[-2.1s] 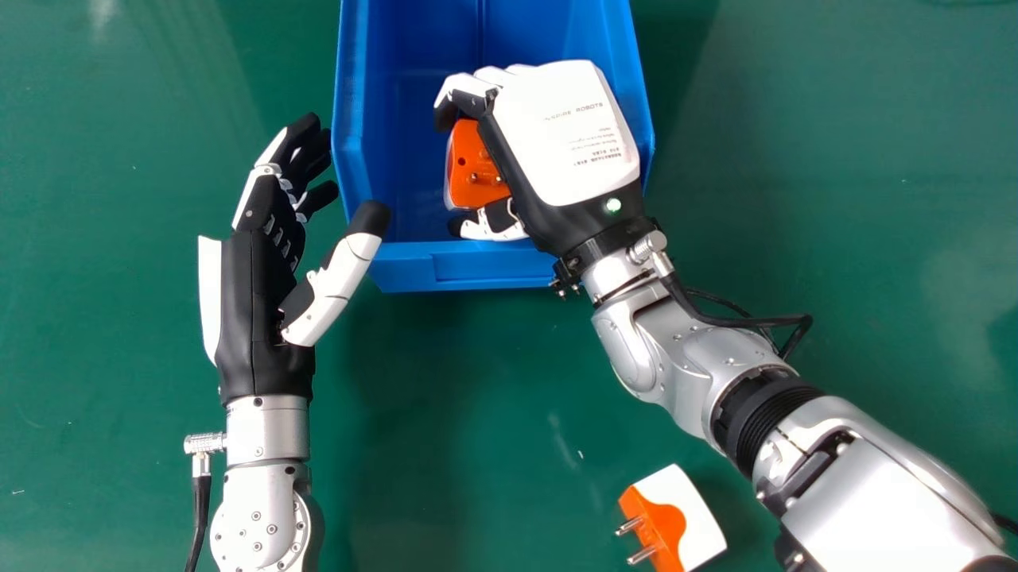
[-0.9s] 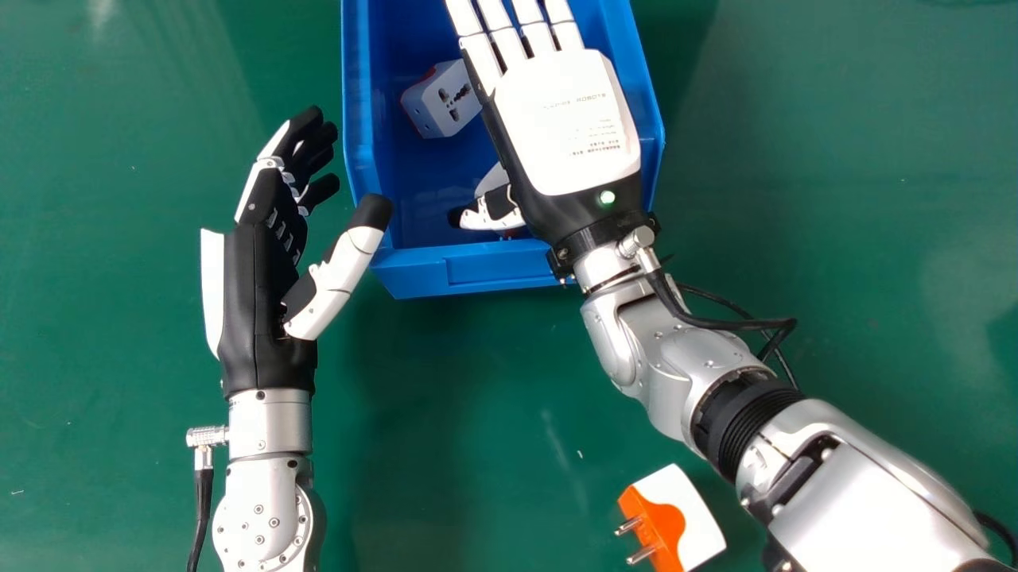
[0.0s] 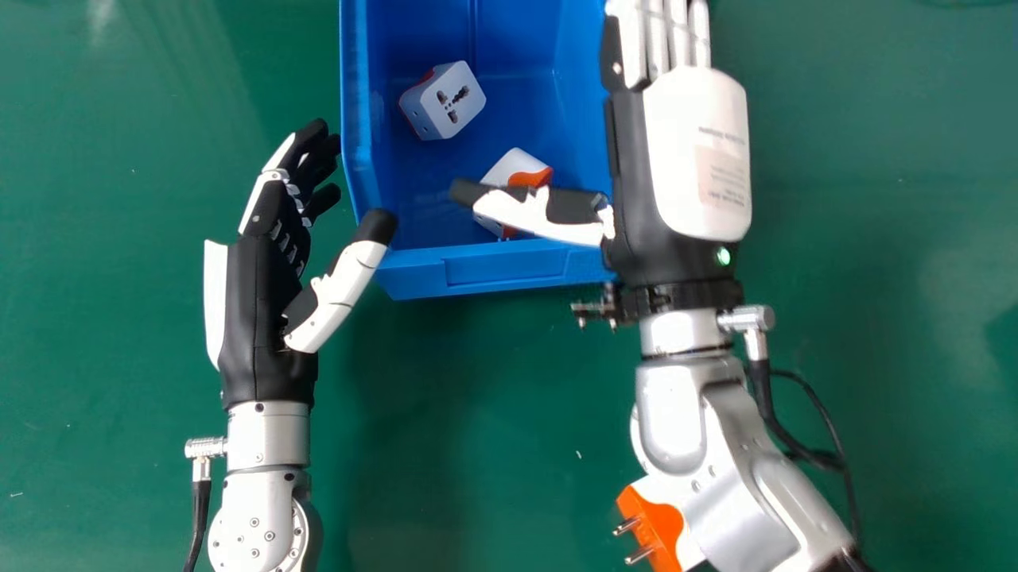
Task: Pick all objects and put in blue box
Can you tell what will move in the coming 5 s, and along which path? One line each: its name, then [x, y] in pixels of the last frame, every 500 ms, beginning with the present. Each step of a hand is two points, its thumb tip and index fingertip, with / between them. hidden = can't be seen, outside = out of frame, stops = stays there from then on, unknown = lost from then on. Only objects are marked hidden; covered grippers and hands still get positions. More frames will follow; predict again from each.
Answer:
white and orange plug adapter: [515, 192] [514, 194] [501, 209] [511, 223] [526, 235] stops
white and orange plug adapter: [442, 102] [442, 102] [443, 110] [462, 121] [476, 132] stops
blue plastic bin: [498, 125] [498, 127] [478, 134] [490, 143] [509, 152] stops
left robot hand: [382, 216]/[320, 124] [379, 219]/[318, 127] [379, 220]/[318, 127] [379, 221]/[318, 127] [382, 219]/[321, 127] [385, 220]/[324, 129] [386, 229]/[326, 137] [390, 237]/[330, 143] stops
right robot hand: [455, 191]/[612, 0] [490, 253]/[627, 14] [506, 320]/[580, 75] [528, 384]/[562, 150] [549, 383]/[601, 143] [559, 307]/[705, 22] [594, 346]/[725, 30] [670, 432]/[730, 115] [735, 502]/[709, 248] [800, 570]/[689, 381] [761, 570]/[671, 384]

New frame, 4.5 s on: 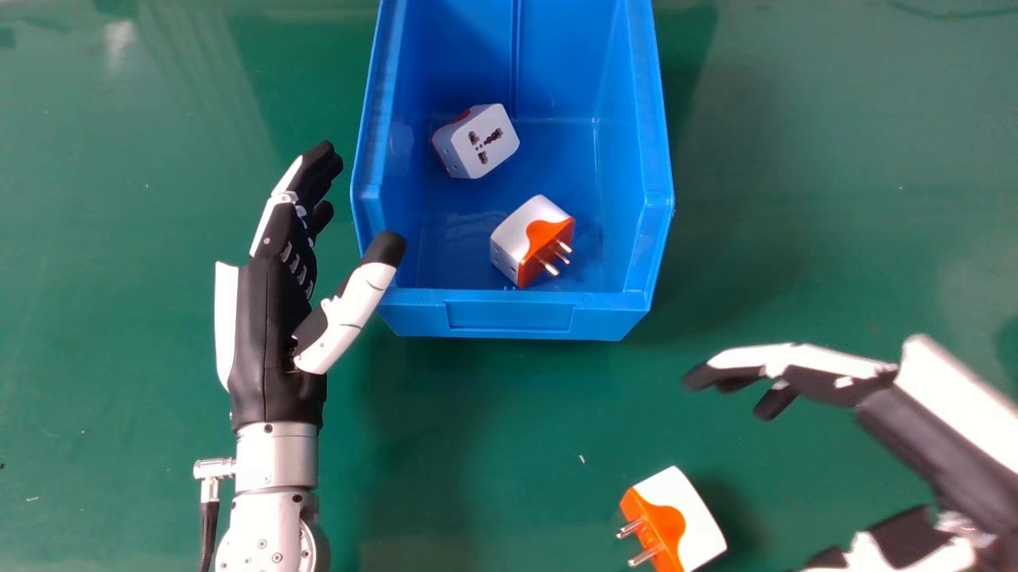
right robot hand: [800, 570]/[689, 381] [761, 570]/[671, 384] [723, 570]/[652, 387] [696, 570]/[639, 391] [719, 570]/[643, 402] [731, 570]/[642, 405] [725, 570]/[628, 397] [728, 570]/[624, 415] [732, 570]/[614, 429] [723, 570]/[608, 435] [713, 570]/[602, 441]

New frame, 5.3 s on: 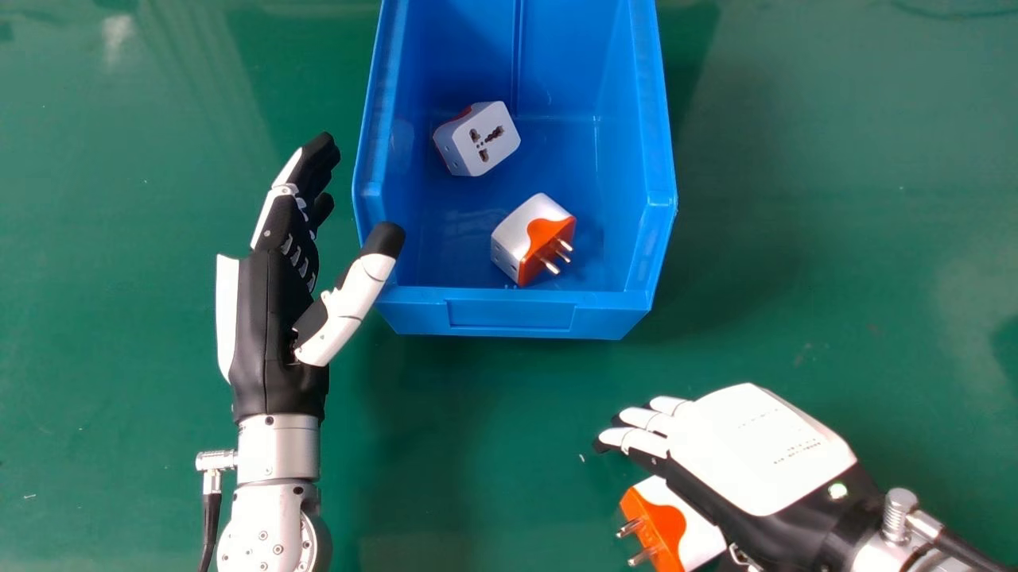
white and orange plug adapter: [673, 521] [673, 521] [672, 519] [666, 508] [661, 497] [649, 474] [626, 440] [609, 414] [592, 376] [573, 322] [557, 244]
right robot hand: [708, 570]/[598, 445] [696, 570]/[592, 451] [685, 570]/[588, 454] [673, 570]/[595, 447] [664, 564]/[604, 450] [646, 543]/[602, 433] [616, 508]/[582, 392] [594, 484]/[565, 362] [571, 448]/[549, 321] [546, 396]/[534, 261] [523, 317]/[520, 180]

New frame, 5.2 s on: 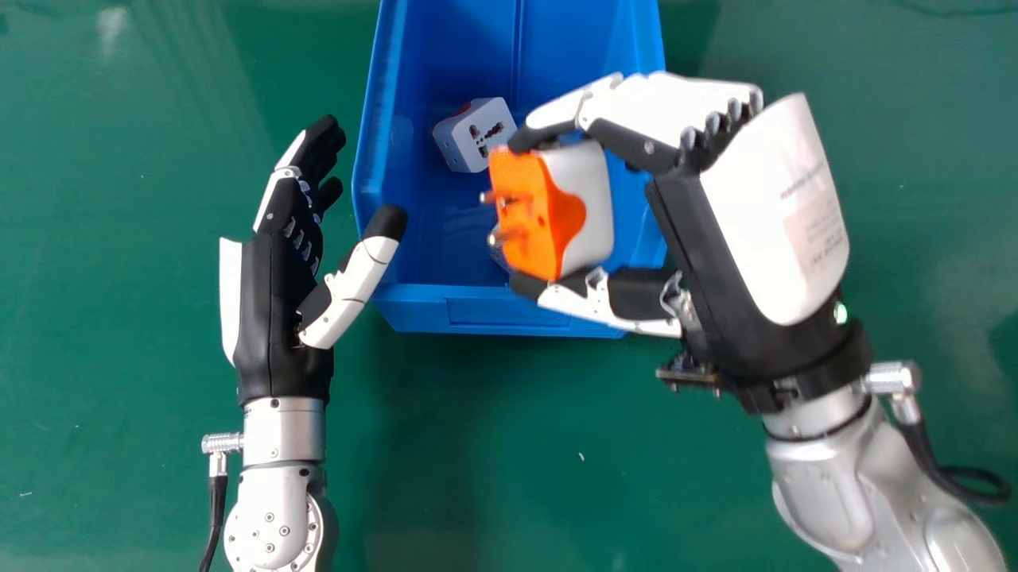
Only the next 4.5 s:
white and orange plug adapter: [533, 238] [533, 235] [533, 233] [532, 230] [530, 228] [527, 226] [538, 225] [557, 226] stops
white and orange plug adapter: [550, 210] [524, 145] [498, 81] [486, 81] [476, 97] [470, 103] [492, 102] [491, 166] [487, 188] [484, 188]
white and orange plug adapter: [476, 137] [475, 134] [474, 132] [472, 131] [470, 129] [468, 127] [470, 128] [472, 113] [470, 130] [467, 135]
right robot hand: [514, 283]/[514, 145] [496, 221]/[483, 82] [478, 159]/[453, 20] [472, 154]/[438, 26] [470, 163]/[426, 50] [468, 166]/[419, 60] [495, 166]/[440, 65] [514, 173]/[417, 17] [499, 162]/[431, 0] [488, 161]/[514, 0]

